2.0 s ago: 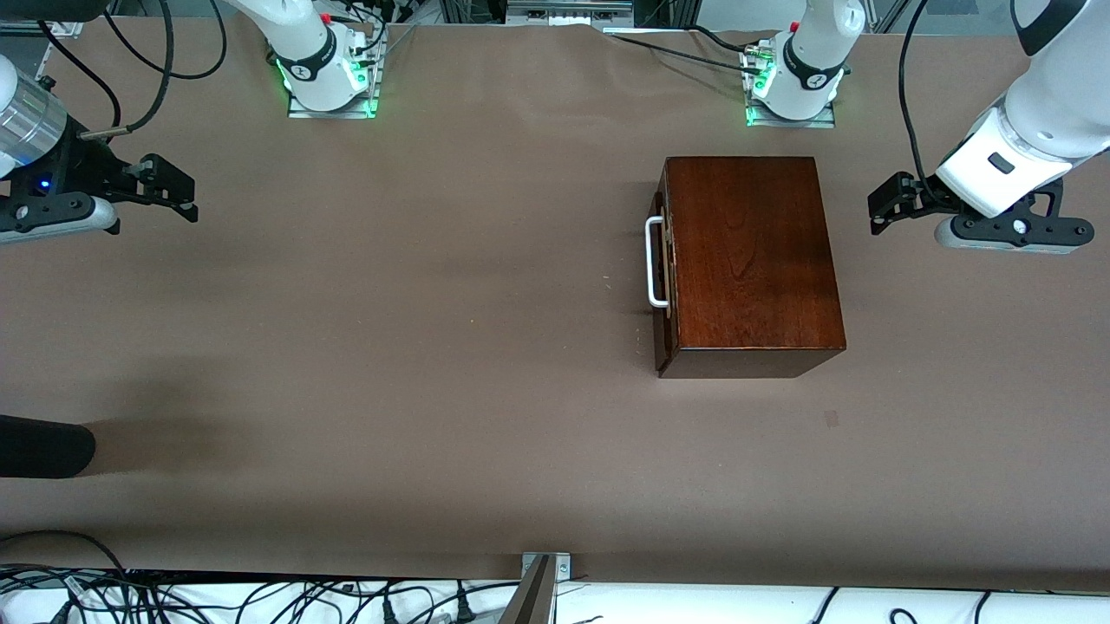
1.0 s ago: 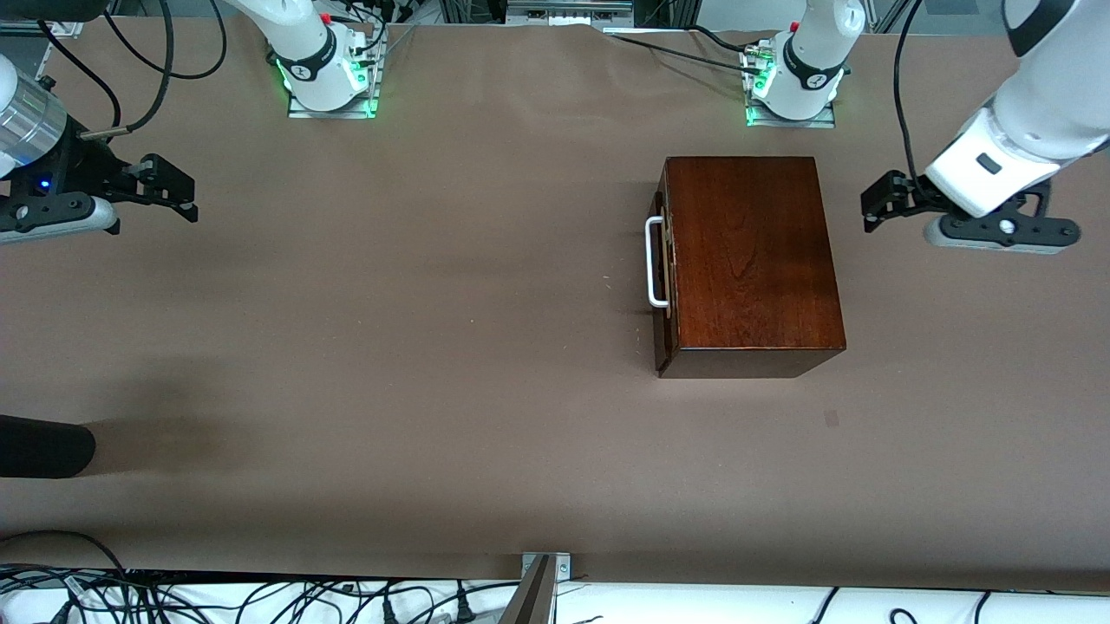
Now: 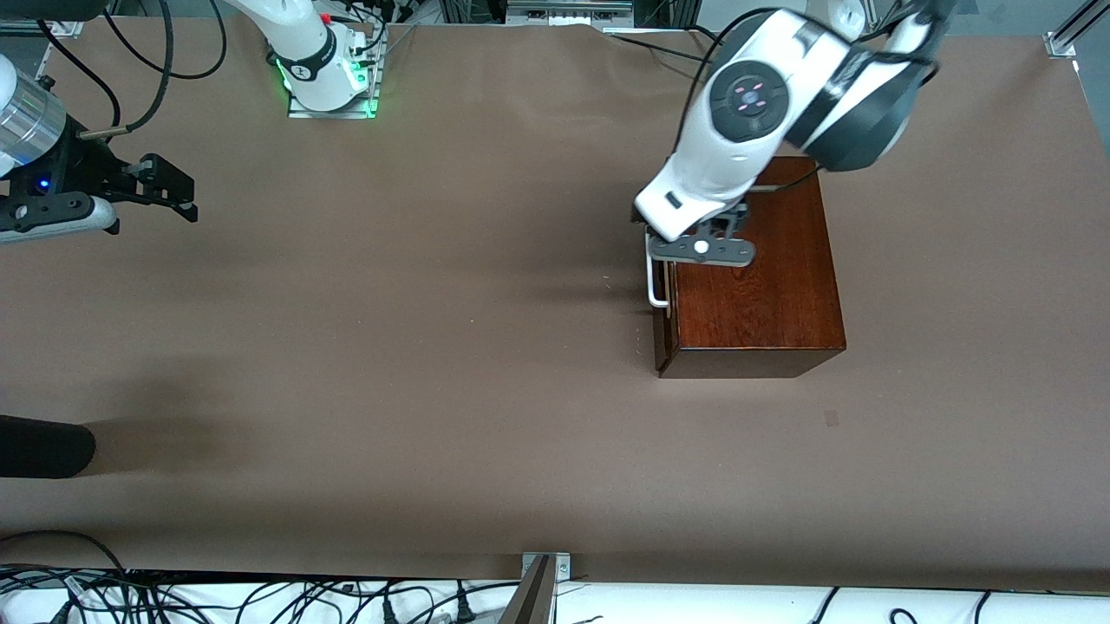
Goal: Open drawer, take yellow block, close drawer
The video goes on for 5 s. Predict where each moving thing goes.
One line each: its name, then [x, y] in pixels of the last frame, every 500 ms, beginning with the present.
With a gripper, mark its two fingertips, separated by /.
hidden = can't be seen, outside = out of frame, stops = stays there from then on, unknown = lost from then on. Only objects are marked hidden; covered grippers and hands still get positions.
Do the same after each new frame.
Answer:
wooden drawer with white handle: [735, 263] [735, 263] [735, 263] [735, 263] [735, 263] [723, 263] [698, 263] [680, 263] stops
robot's left gripper: [655, 224]/[713, 229] [619, 249]/[672, 252] [609, 250]/[660, 250] [614, 251]/[663, 251] [608, 250]/[655, 249] [592, 250]/[638, 251] [567, 249]/[612, 252] [547, 252]/[593, 255] [533, 247]/[581, 251] [600, 223]/[661, 221] [771, 233]/[840, 233]

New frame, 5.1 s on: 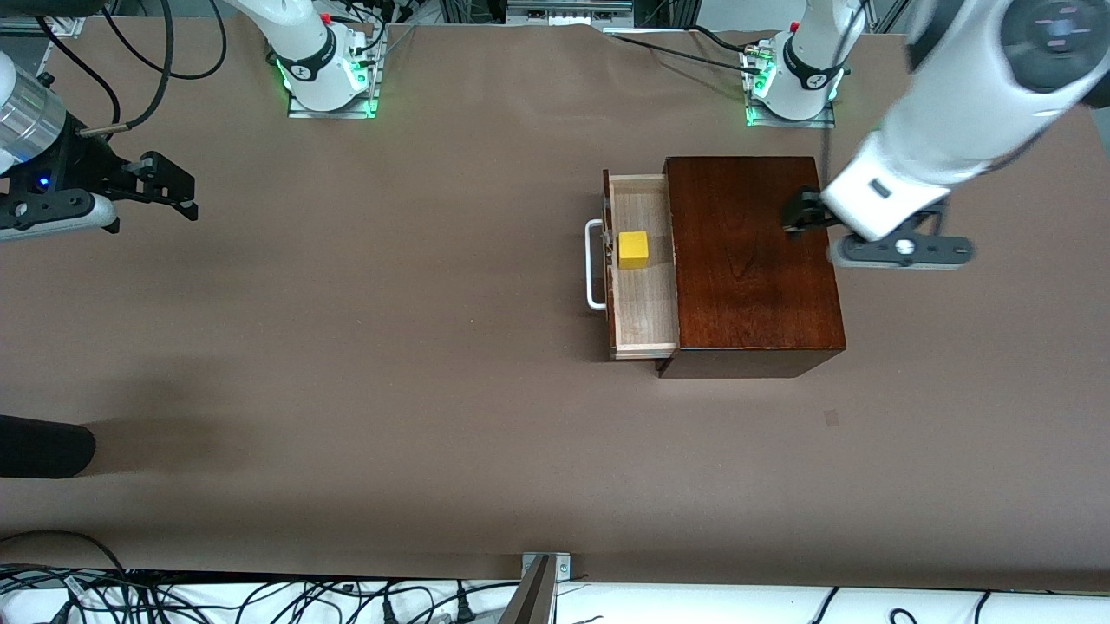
yellow block: [633, 248] [633, 248] [633, 248] [633, 248] [633, 248] [633, 248] [633, 248] [633, 248] [634, 247] [638, 237] [582, 242]
robot's left gripper: [794, 230]/[864, 234] [913, 234]/[986, 235] [902, 220]/[974, 222] stops
robot's right gripper: [118, 222]/[191, 211] [211, 232]/[279, 211] [382, 220]/[435, 185] [536, 215]/[568, 173] [605, 244]/[613, 197] [626, 248]/[624, 204] [632, 259]/[629, 217] [629, 265]/[627, 225] [628, 262]/[627, 237] [636, 253]/[634, 227] [577, 255]/[582, 226]

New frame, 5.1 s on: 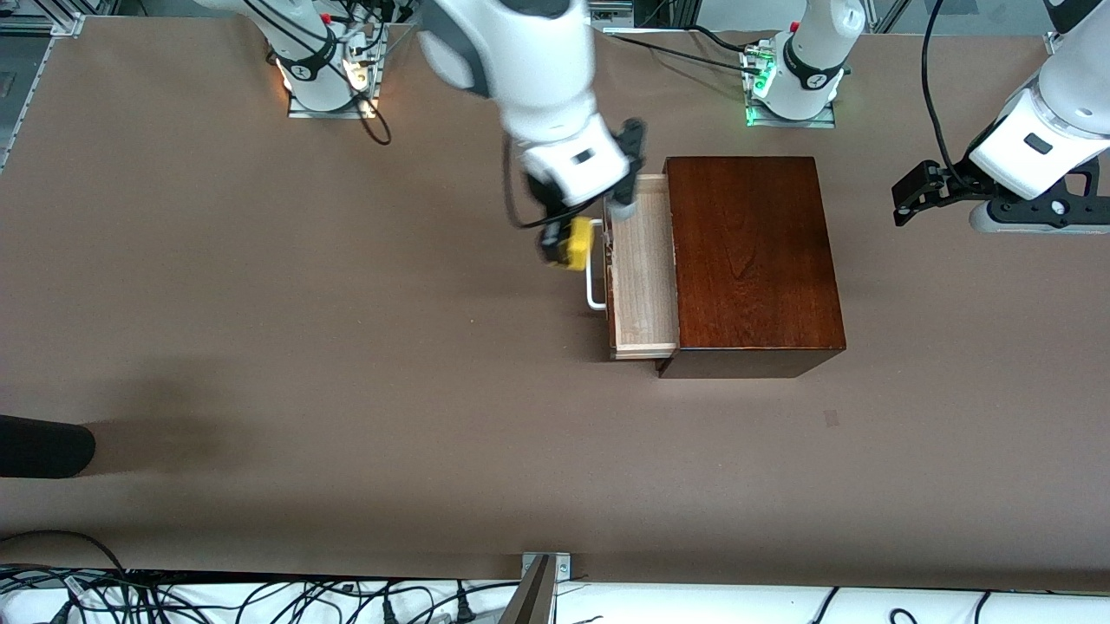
wooden drawer with white handle: [676, 263] [676, 263] [676, 263] [676, 263] [676, 263] [676, 263] [676, 263] [676, 263] [682, 263] [724, 263] [734, 263]
yellow block: [574, 243] [404, 321] [315, 321] [273, 316] [269, 308] [281, 304] [291, 301] [302, 301] [311, 300] stops
robot's left gripper: [900, 218]/[972, 220] [896, 217]/[968, 220] [885, 210]/[957, 214] [814, 168]/[874, 180] [642, 127]/[691, 159] [588, 149]/[627, 192] [576, 197]/[591, 248] [577, 235]/[570, 283] [594, 244]/[583, 290] [639, 238]/[632, 286] [654, 243]/[651, 292]
robot's right gripper: [556, 266]/[564, 236] [372, 333]/[398, 301] [270, 330]/[301, 303] [247, 313]/[280, 297] [250, 306]/[281, 298] [264, 303]/[292, 300] [276, 297]/[302, 295] [284, 298]/[310, 297] [296, 300]/[322, 299] [272, 306]/[319, 302] [220, 283]/[277, 272]

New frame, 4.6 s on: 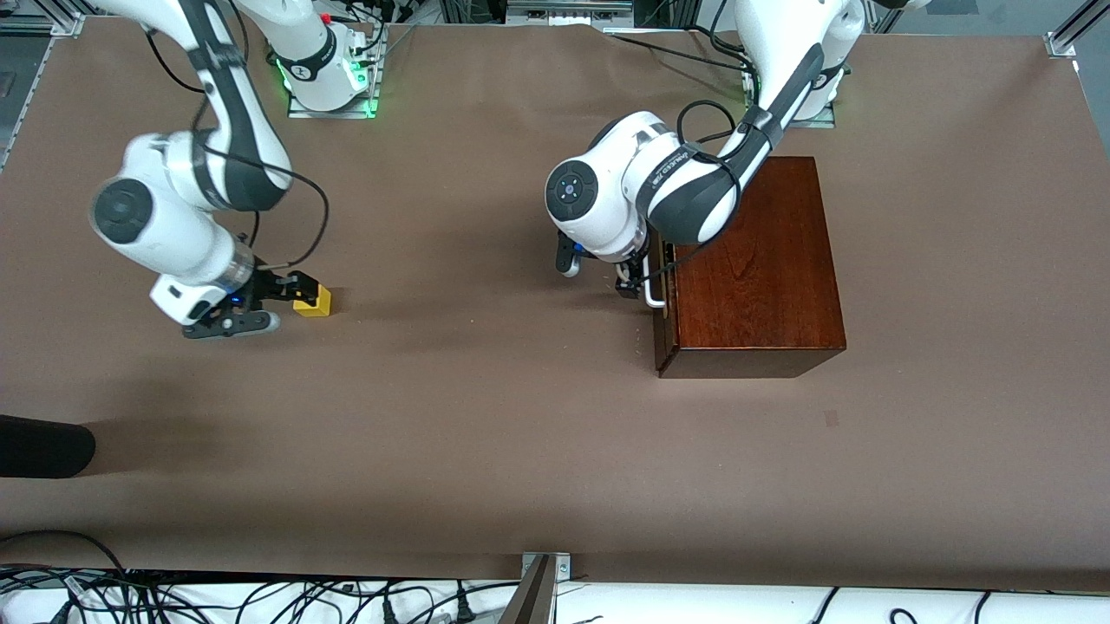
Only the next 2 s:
robot's left gripper: [647, 239]/[640, 287] [654, 240]/[656, 291] [734, 225]/[766, 278] [853, 235]/[920, 275] [941, 221]/[1017, 227]
robot's right gripper: [258, 307]/[309, 301] [200, 265]/[260, 251] [160, 239]/[227, 220] [148, 238]/[218, 221] [145, 241]/[216, 224]

